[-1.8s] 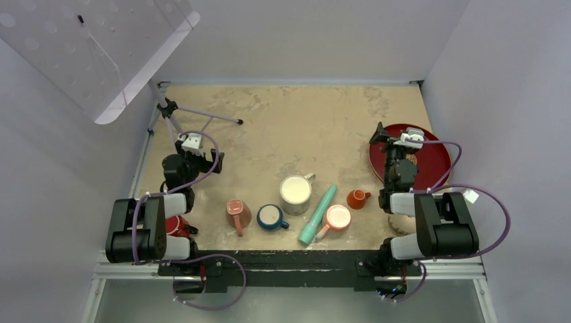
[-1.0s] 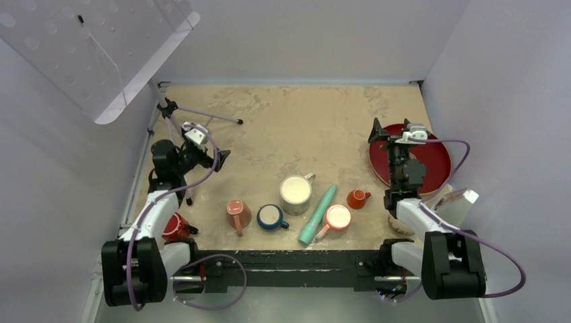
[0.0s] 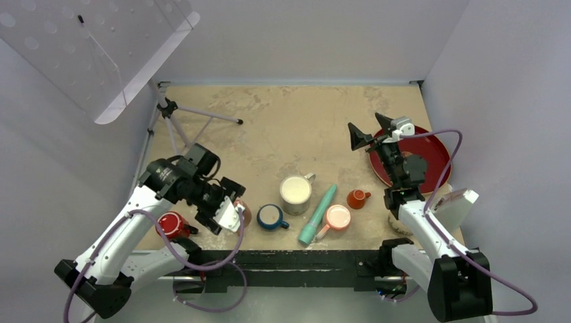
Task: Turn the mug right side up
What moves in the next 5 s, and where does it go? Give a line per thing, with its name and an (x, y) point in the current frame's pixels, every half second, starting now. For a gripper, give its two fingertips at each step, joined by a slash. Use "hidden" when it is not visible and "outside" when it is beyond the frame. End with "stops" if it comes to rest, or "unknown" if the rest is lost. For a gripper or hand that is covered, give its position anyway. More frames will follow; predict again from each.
pink mug with flower print: (238, 215) hidden hidden (250, 166) (263, 144) (279, 133) (304, 123) hidden hidden (407, 130) (408, 128)
robot's left gripper: (240, 197)/(225, 222) (252, 211)/(233, 222) (243, 216)/(240, 217) (260, 173)/(258, 177) (269, 121)/(271, 122) (286, 116)/(289, 117) (280, 102)/(297, 111) (249, 107)/(270, 122) (236, 126)/(256, 144) (234, 125)/(254, 143) (253, 143)/(263, 162)
robot's right gripper: (349, 123)/(374, 113) (343, 126)/(368, 116) (341, 129)/(365, 119) (339, 120)/(361, 112) (311, 134)/(324, 129) (288, 141)/(293, 137) (300, 128)/(301, 128) (381, 113)/(383, 113) (396, 131)/(398, 131) (394, 126)/(399, 127) (391, 114)/(408, 117)

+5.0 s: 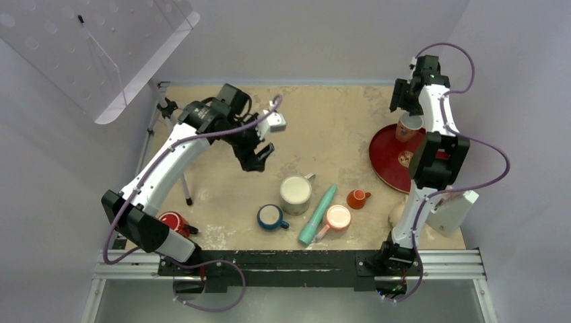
red mug with black handle: (175, 226) (175, 226) (174, 226) (173, 226) (172, 226) (176, 223) (205, 196) (239, 138) (268, 111) (304, 101) (355, 122)
robot's left gripper: (257, 150)/(264, 170) (212, 189)/(215, 212) (189, 206)/(190, 228) (192, 214)/(192, 230) (201, 210)/(201, 228) (186, 222)/(184, 234) (207, 211)/(207, 213) (250, 108)/(252, 110) (278, 93)/(279, 95) (274, 83)/(285, 106) (226, 121)/(248, 139)
robot's right gripper: (392, 111)/(409, 114) (369, 107)/(391, 107) (352, 122)/(372, 121) (347, 125)/(366, 124) (347, 125)/(366, 123) (348, 125)/(367, 123) (348, 125)/(367, 124) (315, 114)/(333, 105) (278, 123)/(282, 107) (288, 114)/(289, 113) (355, 126)/(358, 127)

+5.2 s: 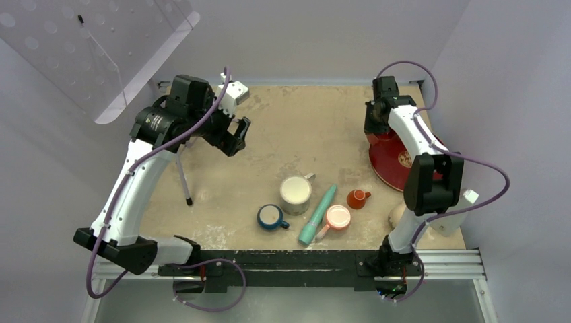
red mug with black handle: (377, 135) (392, 141) (387, 140) (388, 138) (389, 136) (389, 137) (389, 137) (389, 137) hidden hidden (390, 133)
cream floral mug with green interior: (296, 194) (296, 194) (296, 194) (296, 194) (296, 194) (296, 194) (294, 193) (288, 184) (293, 145) (302, 146) (304, 144)
robot's left gripper: (222, 126)/(244, 145) (221, 126)/(243, 145) (223, 126)/(245, 145) (227, 129)/(247, 149) (269, 148)/(281, 167) (315, 165)/(325, 183) (306, 175)/(312, 186) (305, 173)/(307, 176) (291, 123)/(293, 125) (301, 129)/(302, 131) (302, 123)/(304, 126)
robot's right gripper: (368, 133)/(371, 133) (382, 137)/(384, 137) (379, 137)/(381, 137) (373, 128)/(385, 130) (363, 115)/(380, 116) (369, 120)/(386, 122) (368, 122)/(386, 125) (366, 121)/(383, 123) (322, 133)/(334, 131) (315, 140)/(324, 134) (304, 148)/(305, 147)

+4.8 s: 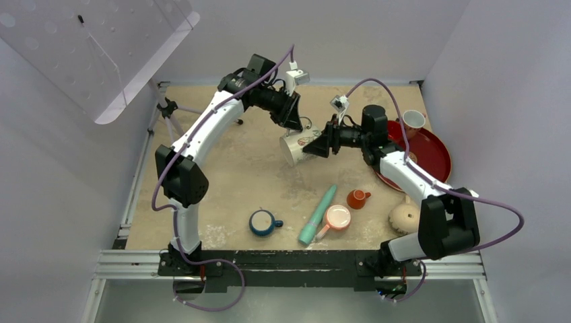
cream floral mug with green interior: (302, 145) (307, 142) (363, 148) (386, 155) stops
dark blue mug: (263, 223) (263, 223) (263, 223) (263, 223) (263, 223) (263, 223) (263, 223) (263, 223) (260, 219) (253, 217) (253, 183)
robot's left gripper: (302, 127)/(304, 129) (296, 115)/(306, 128) (271, 113)/(286, 130) (265, 126)/(279, 142) (265, 126)/(279, 142) (264, 126)/(279, 142) (281, 159)/(287, 176) (281, 213)/(282, 230) (278, 221)/(278, 225) (269, 220)/(269, 226) (269, 202)/(269, 205)
robot's right gripper: (303, 149)/(307, 143) (307, 147)/(308, 146) (350, 148)/(352, 147) (383, 155)/(384, 154) (378, 160)/(379, 159) (376, 158)/(383, 152) (375, 139)/(393, 127) (372, 123)/(401, 115) (371, 130)/(400, 124) (371, 129)/(400, 123) (362, 130)/(390, 121)

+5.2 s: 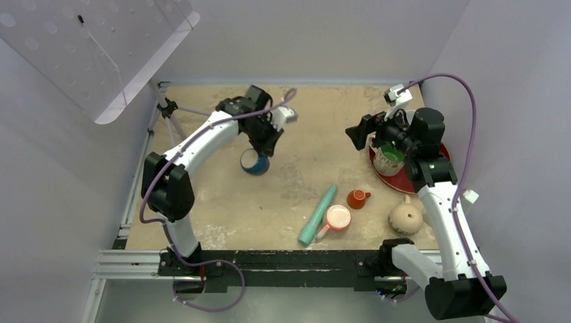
dark blue mug: (255, 161) (269, 140) (283, 135) hidden hidden (431, 152) (429, 151) (427, 151) (427, 151) (427, 148) (427, 140)
robot's left gripper: (272, 154)/(273, 156) (288, 121)/(290, 122) (297, 118)/(299, 118) (277, 105)/(294, 110) (247, 108)/(268, 121) (234, 125)/(253, 142) (230, 124)/(250, 142) stops
robot's right gripper: (347, 129)/(370, 119) (299, 148)/(309, 136) (281, 147)/(285, 141) (304, 125)/(305, 125) (414, 123)/(415, 124) (424, 145)/(425, 145) (419, 148)/(420, 149) (418, 143)/(424, 147) (428, 140)/(428, 140) (428, 160)/(428, 160) (432, 150)/(432, 150)

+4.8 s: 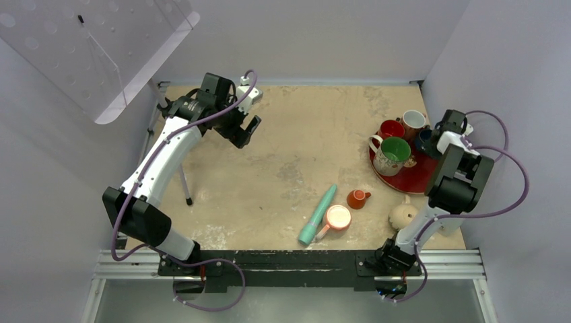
salmon mug with white base: (336, 220) (336, 220) (336, 220) (336, 220) (336, 220) (340, 221) (342, 210) (336, 183) (330, 160) stops
teal tapered cylinder: (317, 216) (317, 216) (317, 216) (317, 216) (317, 216) (318, 216) (315, 214) (302, 207) (284, 195) (272, 184) (274, 186)
robot's left gripper: (228, 124)/(248, 142) (227, 124)/(247, 141) (240, 132)/(257, 149) (244, 140)/(261, 155) (243, 142)/(260, 158) (243, 142)/(260, 158) (243, 142)/(260, 158) (243, 142)/(260, 158) (259, 176)/(271, 194) (269, 175)/(279, 188) (271, 177)/(278, 186)
robot's right gripper: (429, 155)/(429, 155) (432, 150)/(432, 150) (413, 123)/(422, 128) (323, 174)/(339, 174) (308, 213)/(336, 214) (321, 217)/(349, 219) (323, 211)/(351, 211) (314, 168)/(339, 167) (305, 143)/(330, 140) (334, 151)/(358, 153) (330, 156)/(349, 159)

